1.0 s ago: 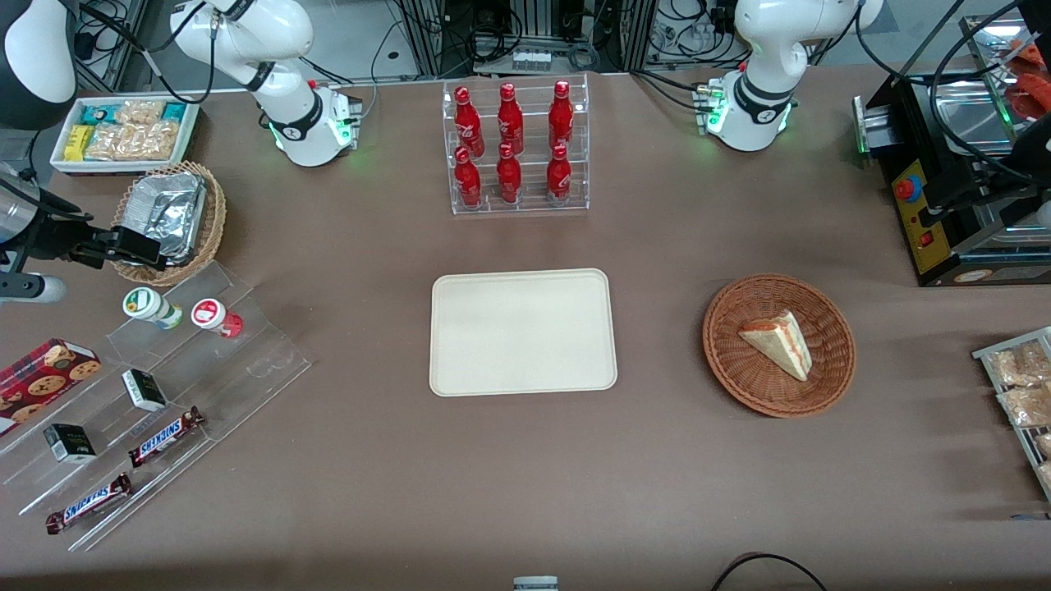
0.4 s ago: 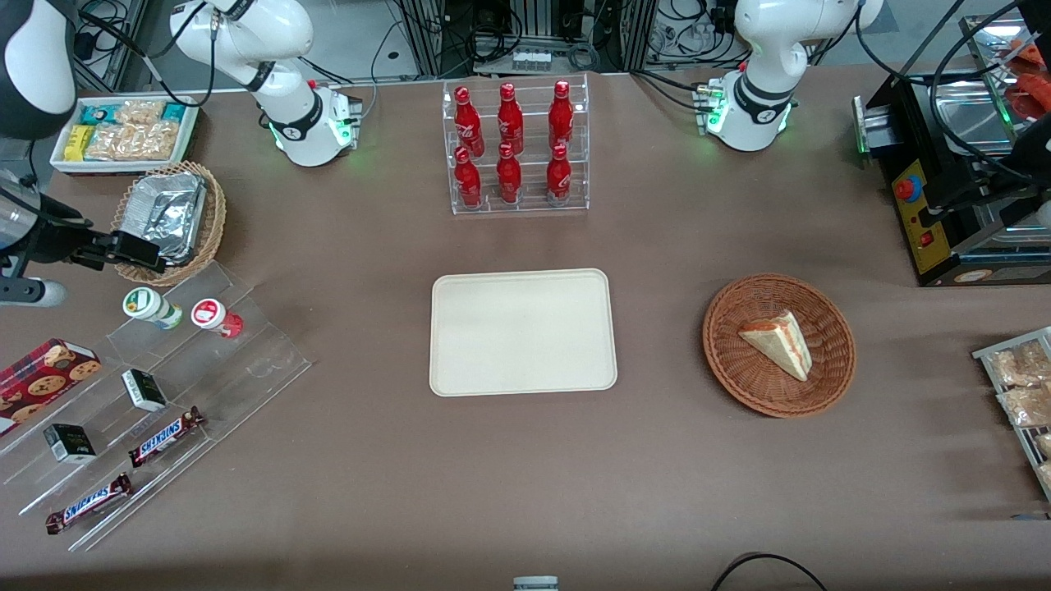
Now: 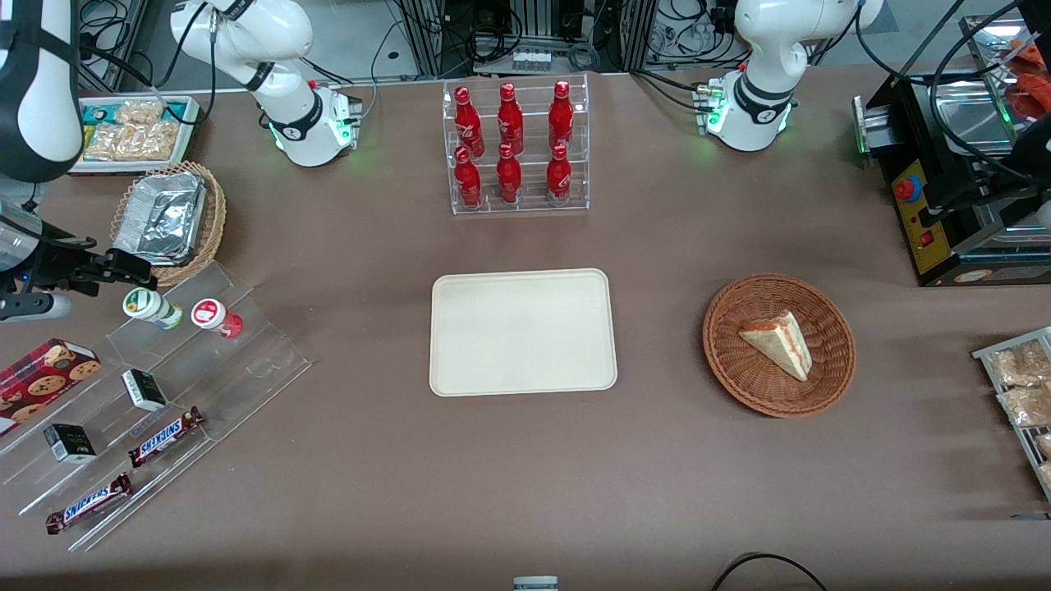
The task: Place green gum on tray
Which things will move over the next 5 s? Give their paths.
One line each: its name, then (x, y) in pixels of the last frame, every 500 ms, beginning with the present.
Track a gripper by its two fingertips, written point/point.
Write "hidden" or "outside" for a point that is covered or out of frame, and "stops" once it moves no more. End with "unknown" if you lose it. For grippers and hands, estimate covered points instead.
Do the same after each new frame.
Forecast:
gripper: (100, 291)/(154, 286) (103, 302)/(154, 284) (113, 306)/(162, 285) (117, 308)/(165, 287) (120, 313)/(166, 292) (130, 312)/(160, 299) (107, 310)/(140, 294) (185, 304)/(219, 291) (315, 302)/(349, 295) (434, 315)/(466, 315) (487, 328)/(515, 330)

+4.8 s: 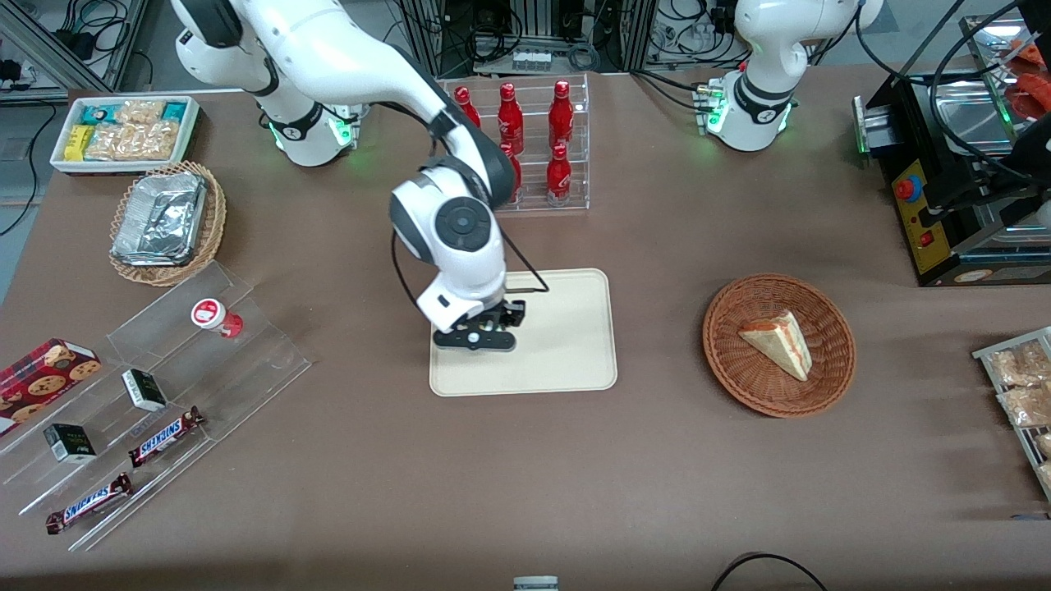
gripper: (472, 327)/(502, 328) (501, 329)/(528, 330) (505, 325)/(532, 327) (503, 318)/(545, 320) (479, 321)/(525, 327) (362, 310)/(415, 317) (199, 274)/(256, 276) (123, 273)/(182, 271) (85, 275)/(148, 272) stops

